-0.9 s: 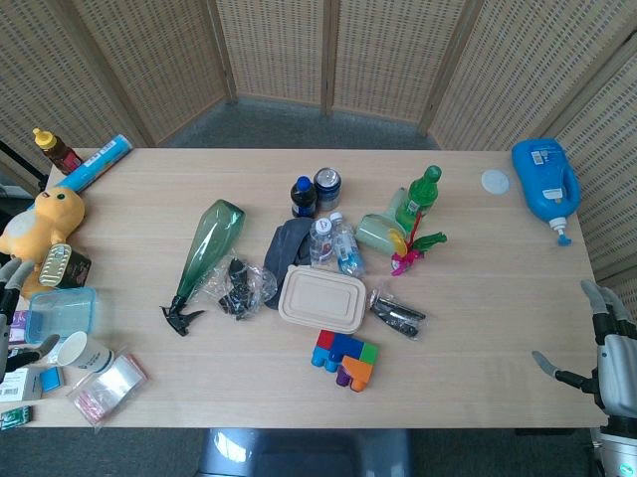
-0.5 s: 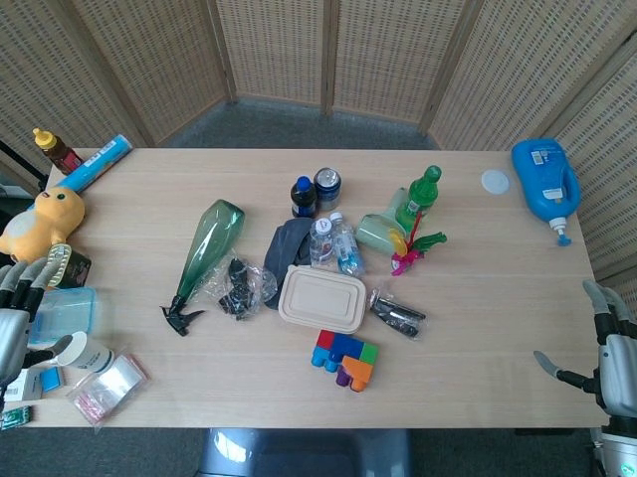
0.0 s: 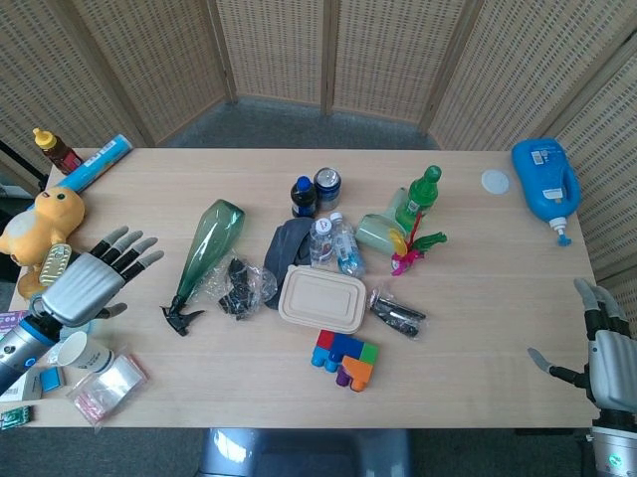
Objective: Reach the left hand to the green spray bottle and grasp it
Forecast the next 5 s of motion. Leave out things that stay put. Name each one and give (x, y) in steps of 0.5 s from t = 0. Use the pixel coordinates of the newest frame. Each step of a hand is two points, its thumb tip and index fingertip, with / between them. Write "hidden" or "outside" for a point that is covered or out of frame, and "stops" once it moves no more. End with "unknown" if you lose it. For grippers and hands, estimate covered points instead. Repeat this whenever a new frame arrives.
green spray bottle: (206, 260) (206, 260) (206, 260) (206, 260) (206, 260) (207, 260) (207, 261) (199, 261) (215, 244) (217, 236) (216, 233)
left robot hand: (125, 306)/(162, 253) (126, 326)/(174, 291) (145, 315)/(185, 294) (159, 308)/(185, 296) (170, 308)/(192, 301) (176, 309)/(196, 309) (177, 308)/(194, 314) (171, 307)/(193, 312) (184, 285)/(206, 290) (196, 262)/(229, 237) (202, 248)/(244, 202)
right robot hand: (530, 349)/(576, 279) (535, 347)/(584, 278) (537, 345)/(586, 277) (542, 343)/(593, 277) (547, 342)/(598, 276) (547, 342)/(600, 275) (545, 343)/(598, 276) (545, 343)/(599, 276) (543, 344)/(596, 276) stops

